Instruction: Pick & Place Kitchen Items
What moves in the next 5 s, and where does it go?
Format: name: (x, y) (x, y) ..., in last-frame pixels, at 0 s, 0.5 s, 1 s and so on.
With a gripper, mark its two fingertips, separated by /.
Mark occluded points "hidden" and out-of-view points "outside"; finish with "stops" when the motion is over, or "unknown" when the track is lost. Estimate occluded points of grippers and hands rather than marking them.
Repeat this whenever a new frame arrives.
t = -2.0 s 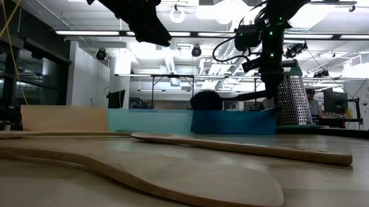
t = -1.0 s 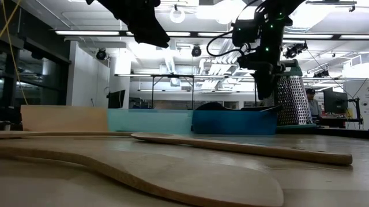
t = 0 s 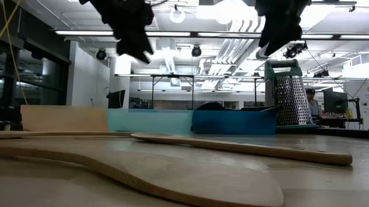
flat wooden spoon: (55, 135) (55, 135) (55, 135) (55, 135) (61, 125) (74, 103) (87, 80) (117, 67) (96, 69) (92, 74) (82, 90)
robot's left gripper: (149, 62)/(153, 53) (88, 81)/(90, 75) (79, 103)/(79, 102) (55, 128)/(51, 131) (37, 141)/(34, 143) (40, 136)/(39, 136) (82, 90)/(82, 87) (127, 65)/(131, 63) (99, 66)/(103, 67) (96, 70)/(99, 72) (87, 86)/(90, 88)
robot's right gripper: (261, 48)/(267, 56) (272, 24)/(274, 38) outside/(285, 21) (282, 5)/(287, 26) (280, 16)/(286, 35) (279, 16)/(286, 35) (283, 16)/(287, 35) (280, 17)/(282, 33) (265, 21)/(271, 34) (255, 22)/(264, 34) (253, 21)/(263, 33)

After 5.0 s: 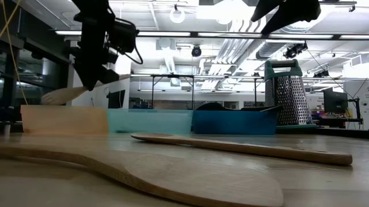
flat wooden spoon: (82, 90) (81, 102) (82, 108) hidden hidden hidden hidden hidden hidden hidden hidden
robot's left gripper: (87, 86)/(90, 88) (81, 100)/(84, 102) (81, 106)/(84, 108) (80, 106)/(85, 110) (81, 107)/(87, 111) (111, 93)/(114, 94) (140, 80)/(138, 77) (95, 74)/(81, 68) (74, 80)/(45, 69) (66, 103)/(12, 94) (45, 116)/outside
robot's right gripper: (253, 21)/(263, 33) (253, 20)/(263, 33) (253, 20)/(263, 33) (253, 20)/(263, 33) (255, 21)/(264, 34) (263, 25)/(270, 38) (272, 25)/(275, 39) (277, 23)/(279, 39) (283, 18)/(285, 36) (300, 9)/(304, 32) (303, 18)/(307, 39)

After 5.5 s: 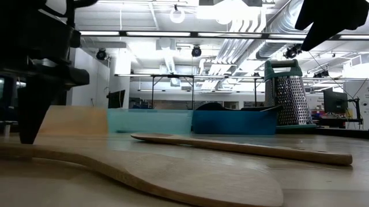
curved wooden spatula: (141, 170) (142, 170) (143, 167) (134, 146) (118, 108) (101, 69) (101, 80) (91, 97) (86, 108) (86, 113) (86, 115)
robot's left gripper: (19, 154)/outside outside outside (2, 145)/outside (29, 75)/(14, 70) (79, 72)/(82, 73) (75, 75)/(78, 78) (66, 96)/(69, 99) (59, 109)/(62, 112) (57, 107)/(63, 114) (74, 98)/(78, 102)
robot's right gripper: (299, 30)/(305, 49) (298, 29)/(306, 49) (302, 30)/(308, 50) (334, 27)/(331, 51) (342, 44)/(336, 59) (310, 54)/(313, 62) (287, 53)/(295, 60) (282, 54)/(291, 61) stops

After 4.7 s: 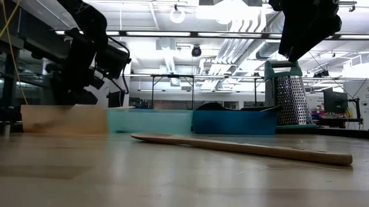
robot's left gripper: (58, 105)/(64, 112) (98, 93)/(100, 94) (143, 74)/(143, 74) (169, 75)/(169, 75) (177, 86)/(177, 86) (138, 77)/(138, 77) (102, 77)/(102, 77) (78, 61)/(78, 61) (79, 60)/(79, 60) (78, 61)/(78, 61) (76, 62)/(76, 62)
robot's right gripper: (282, 54)/(291, 61) (282, 54)/(292, 61) (284, 55)/(293, 61) (294, 54)/(300, 61) (283, 49)/(290, 60) (264, 81)/(276, 100) (232, 71)/(250, 92) (224, 115)/(248, 121) (244, 143)/(263, 141) (257, 156)/(274, 151) (268, 161)/(277, 157)

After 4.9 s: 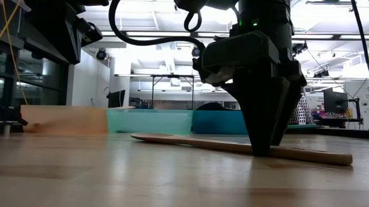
long wooden spoon: (241, 148) (239, 138) (235, 82) (228, 1) (202, 1) (176, 0) (150, 5) (128, 31) (97, 71) (86, 88) (85, 100)
robot's left gripper: (76, 62)/(76, 62) (75, 62)/(75, 62) (94, 56)/(91, 53) outside outside outside outside (142, 39)/(145, 38) (95, 76)/(99, 77) (82, 97)/(85, 98) (78, 103)/(83, 105)
robot's right gripper: (265, 161)/(277, 156) (274, 161)/(278, 159) (257, 87)/(262, 89) outside outside outside outside outside/(234, 10) (222, 4)/(234, 16) (222, 7)/(237, 19) (239, 18)/(252, 25)

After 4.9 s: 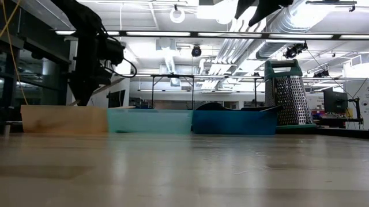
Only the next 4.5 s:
long wooden spoon: (86, 97) (81, 114) stops
robot's left gripper: (80, 104)/(84, 105) (78, 99)/(85, 100) (113, 46)/(118, 40) (121, 34)/(125, 26) (100, 31)/(101, 20) (102, 31)/(101, 19) (96, 36)/(92, 23) (82, 37)/(72, 24) (75, 40)/(63, 28) (76, 40)/(63, 28)
robot's right gripper: (237, 17)/(250, 25) (263, 9)/(277, 21) (276, 17)/(283, 41) (273, 40)/(273, 64) (286, 49)/(285, 71) (287, 47)/(285, 67) stops

